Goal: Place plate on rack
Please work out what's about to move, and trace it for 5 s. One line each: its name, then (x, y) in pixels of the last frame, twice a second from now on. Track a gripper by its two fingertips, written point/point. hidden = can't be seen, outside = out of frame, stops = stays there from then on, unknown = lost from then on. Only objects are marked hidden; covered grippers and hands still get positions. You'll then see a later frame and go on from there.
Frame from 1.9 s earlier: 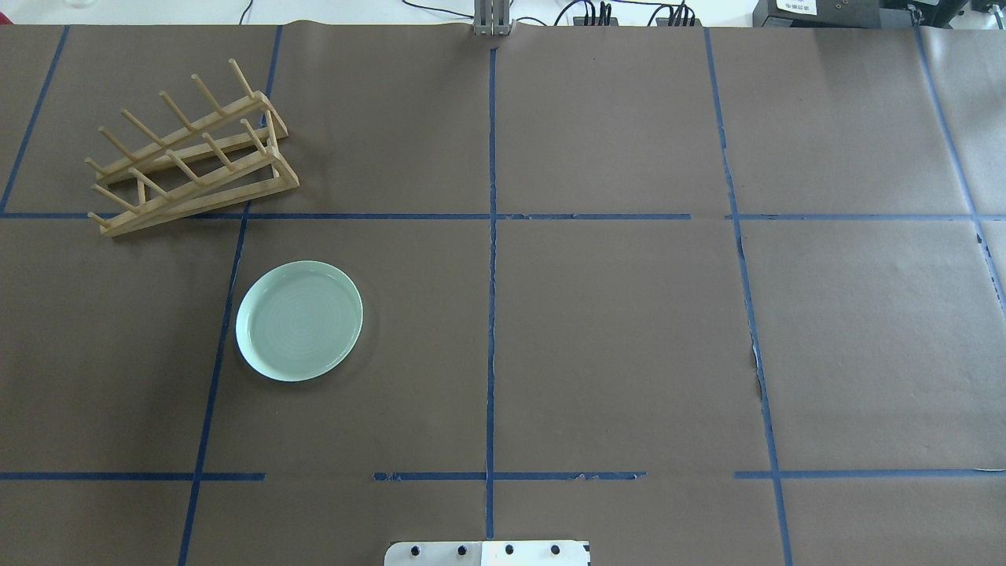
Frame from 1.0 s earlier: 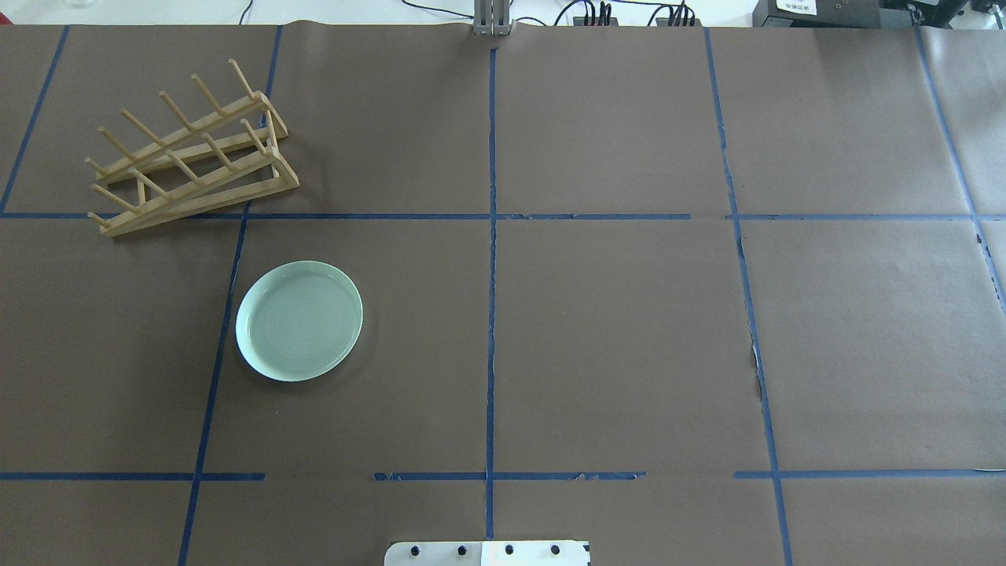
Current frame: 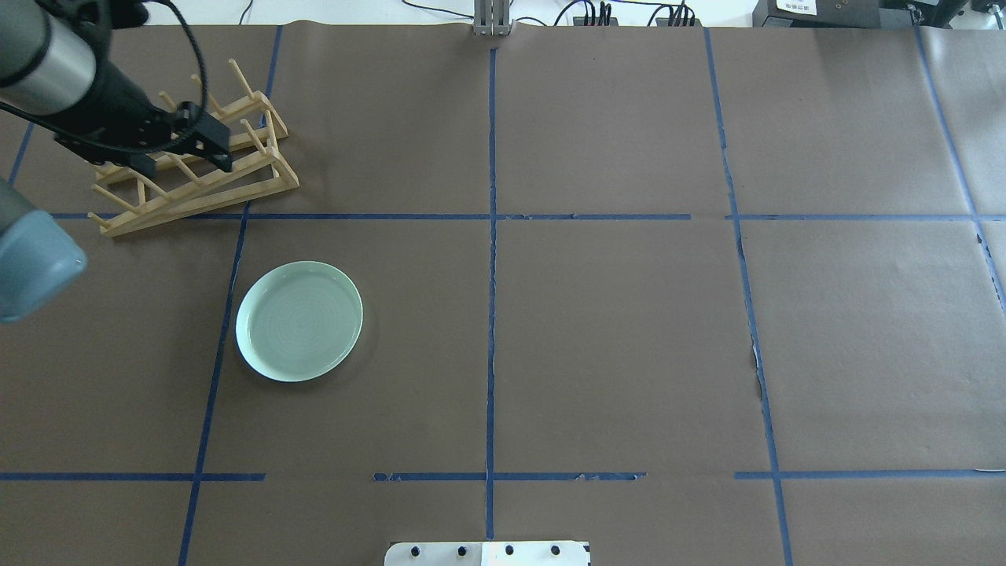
pale green plate: (299, 321) (299, 321) (299, 321) (299, 321) (299, 321) (299, 321) (299, 321) (299, 322) (293, 319) (278, 303) (258, 277)
robot's left gripper: (160, 175)/(231, 171) (280, 262)/(347, 259) (327, 322)/(388, 326) (333, 328)/(387, 332) (332, 325)/(379, 328) (339, 327)/(371, 329) (344, 326)/(372, 328) (355, 327)/(365, 327) (357, 322)/(359, 322) (344, 312)/(346, 312) (335, 302)/(337, 303)

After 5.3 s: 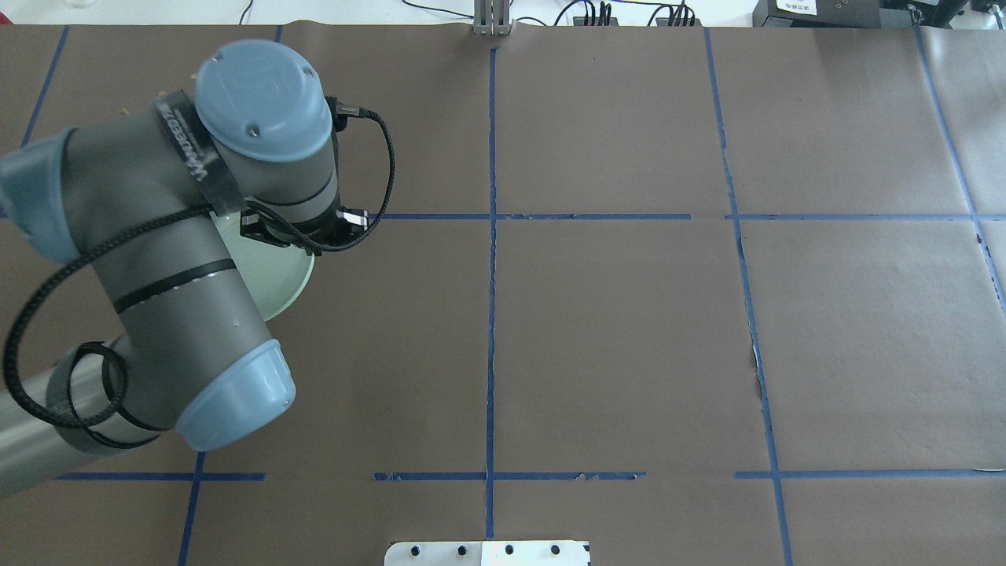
pale green plate: (245, 259) (151, 148) (51, 73) (14, 64) (7, 57) (2, 48) (3, 47) (6, 55) (9, 64) (21, 73) (53, 77)
robot's left gripper: (314, 251)/(316, 251) (227, 128)/(229, 128) (101, 28)/(104, 28) (45, 34)/(46, 33) outside outside outside outside outside (6, 22)/(7, 20) (24, 15)/(24, 13)

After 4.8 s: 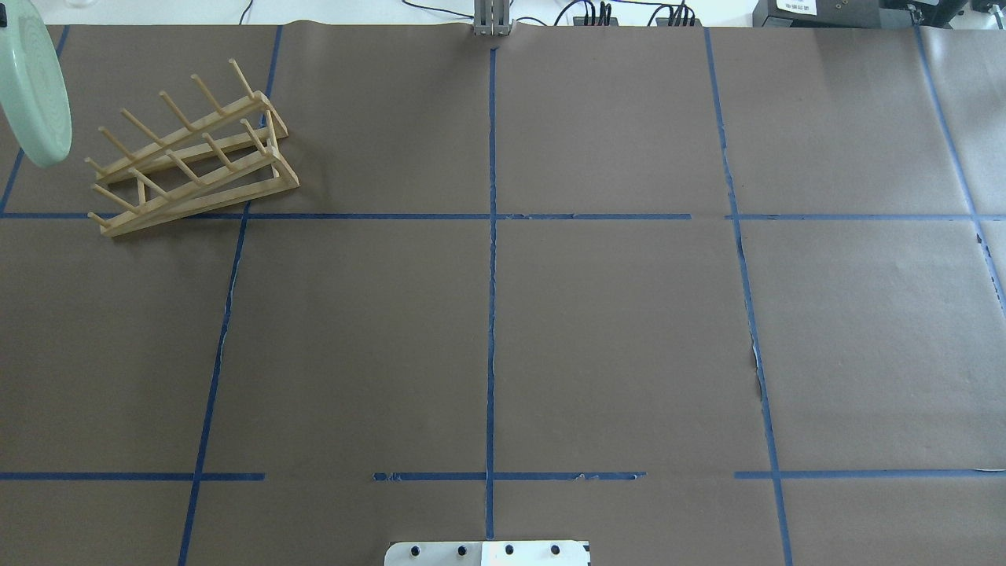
pale green plate: (33, 79) (78, 73) (108, 59) (127, 46) (145, 33) (161, 32) (177, 42) (187, 54) (195, 62) (201, 70) (206, 76)
robot's left gripper: (12, 22)/(12, 20) (59, 13)/(58, 11) outside outside outside outside outside outside (174, 7)/(173, 5) (178, 16)/(178, 15) (190, 28)/(190, 26)

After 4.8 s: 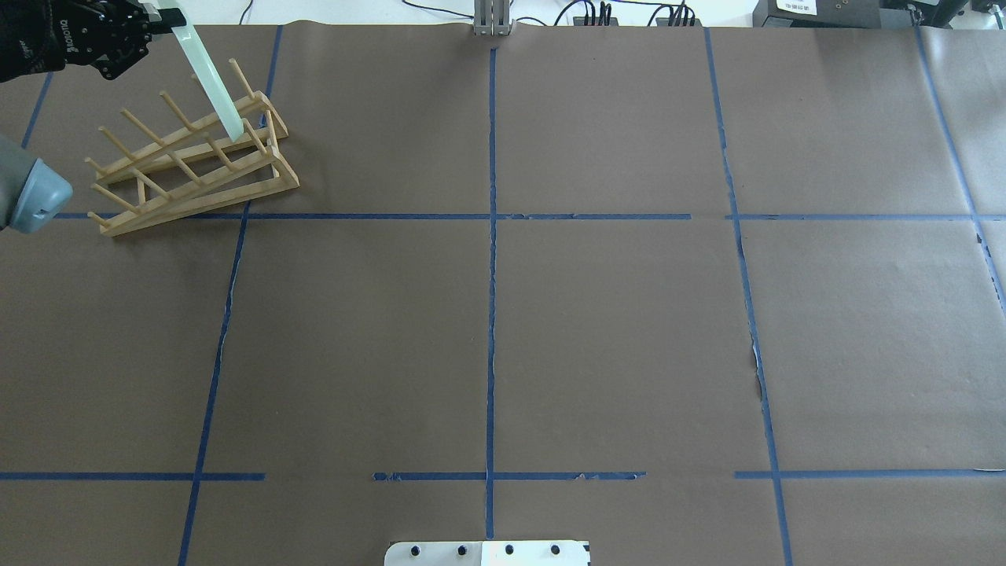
pale green plate: (204, 74) (209, 79) (214, 84) (218, 90) (226, 92) stops
robot's left gripper: (186, 23)/(186, 21) (196, 35)/(196, 33) (200, 45)/(200, 43) (200, 49)/(200, 48) (199, 57)/(199, 39) (189, 75)/(189, 19) (183, 65)/(183, 8) (140, 35)/outside (45, 16)/outside outside/(10, 83) outside

